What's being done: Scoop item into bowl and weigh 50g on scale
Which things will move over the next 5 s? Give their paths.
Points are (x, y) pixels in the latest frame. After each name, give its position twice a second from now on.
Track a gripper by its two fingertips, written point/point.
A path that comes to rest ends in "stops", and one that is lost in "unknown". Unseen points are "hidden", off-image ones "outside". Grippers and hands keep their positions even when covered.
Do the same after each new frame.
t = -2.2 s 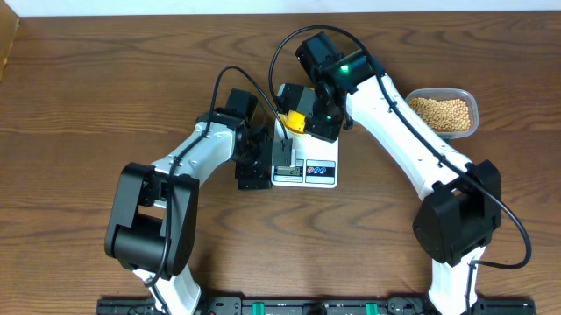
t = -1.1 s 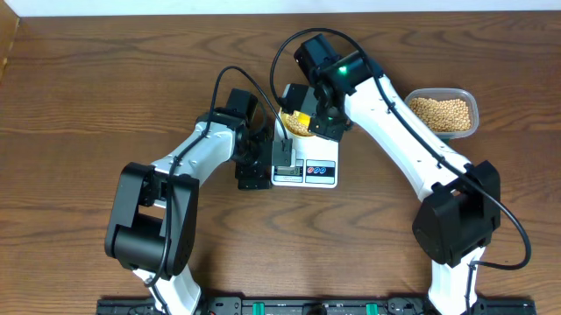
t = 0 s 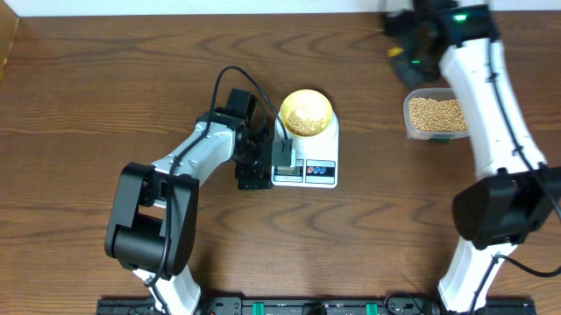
yellow scoop: (398, 53) (470, 101) (447, 107) stops
robot's right gripper: (418, 71)/(418, 71) (472, 102)/(472, 102) (450, 113)/(450, 113) (437, 103)/(462, 101) (438, 87)/(467, 85) (442, 78)/(487, 74) (447, 89)/(472, 85) (450, 98)/(457, 97) (449, 95)/(449, 95) (451, 93)/(451, 93) (447, 90)/(447, 90)

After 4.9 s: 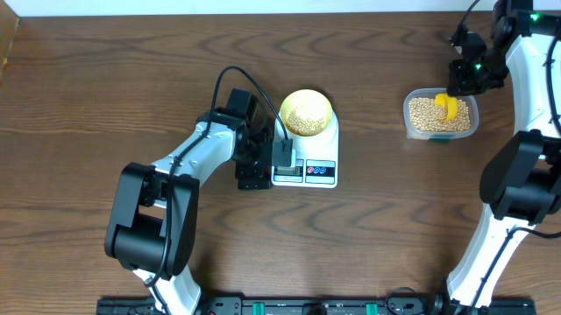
yellow scoop: (450, 102) (444, 104) (448, 103) (452, 102) (453, 95) (450, 86) (420, 76) (387, 73) (354, 75) (328, 78) (323, 83)
robot's right gripper: (449, 91)/(449, 91) (446, 93)/(446, 93) (454, 93)/(454, 93) (463, 92)/(463, 92) (474, 87)/(474, 87) (469, 76)/(469, 76) (438, 66)/(438, 66) (402, 62)/(402, 62) (366, 62)/(366, 62) (337, 67)/(337, 67) (326, 74)/(326, 74)

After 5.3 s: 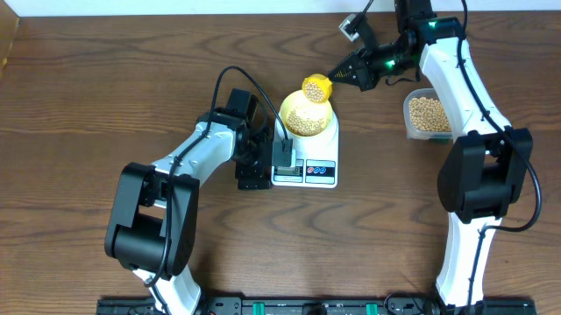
yellow scoop: (320, 87) (315, 85) (313, 80) (306, 82) (314, 56) (340, 4) hidden hidden (445, 88) (455, 98) (457, 105)
robot's right gripper: (330, 77)/(330, 77) (319, 81)/(319, 81) (317, 78)/(317, 78) (305, 86)/(305, 86) (306, 62)/(306, 62) outside outside (431, 47)/(431, 47) (452, 83)/(452, 83) (459, 88)/(459, 88) (447, 95)/(447, 95)

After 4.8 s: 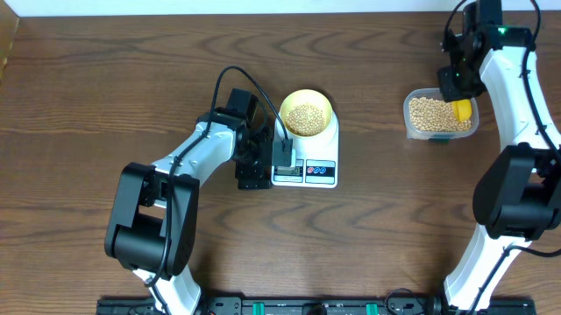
yellow scoop: (461, 105) (452, 104) (443, 103) (449, 102) (453, 93) (455, 83) (451, 75) (427, 62) (373, 58) (326, 62) (317, 69)
robot's right gripper: (457, 93)/(457, 93) (435, 93)/(435, 93) (438, 91)/(438, 91) (457, 89)/(457, 89) (475, 84)/(475, 84) (473, 72)/(473, 72) (470, 65)/(470, 65) (449, 51)/(449, 51) (388, 43)/(388, 43) (336, 49)/(336, 49) (330, 56)/(330, 56)

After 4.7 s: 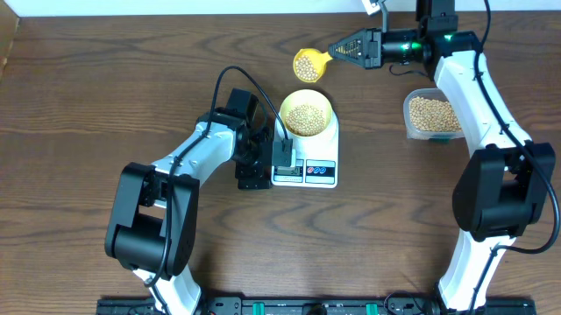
yellow scoop: (314, 64) (318, 73) (313, 85) (309, 93) (310, 92) (309, 91) (307, 92) (306, 91) (304, 90) stops
robot's right gripper: (329, 50)/(329, 50) (332, 59)/(332, 59) (326, 75)/(326, 75) (313, 86)/(313, 86) (315, 84)/(315, 84) (311, 86)/(311, 86) (310, 88)/(310, 88) (310, 86)/(310, 86) (309, 84)/(309, 84) (304, 84)/(304, 84) (303, 82)/(303, 82)

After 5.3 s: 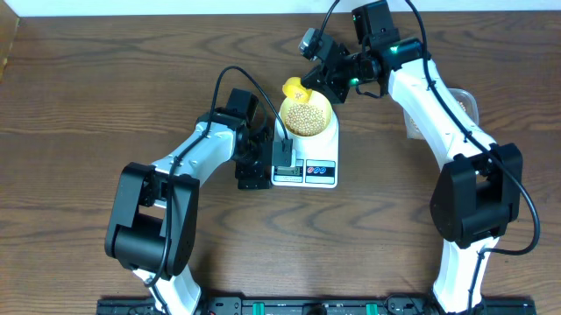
yellow scoop: (300, 89) (300, 90) (302, 90) (305, 85) (306, 79) (305, 73) (322, 61) (372, 60) (431, 79) (444, 92) (440, 99)
robot's right gripper: (303, 83)/(303, 83) (303, 85)/(303, 85) (304, 85)/(304, 85) (310, 80)/(310, 80) (311, 80)/(311, 80) (307, 75)/(307, 75) (321, 57)/(321, 57) (378, 53)/(378, 53) (434, 65)/(434, 65) (440, 87)/(440, 87) (429, 89)/(429, 89)

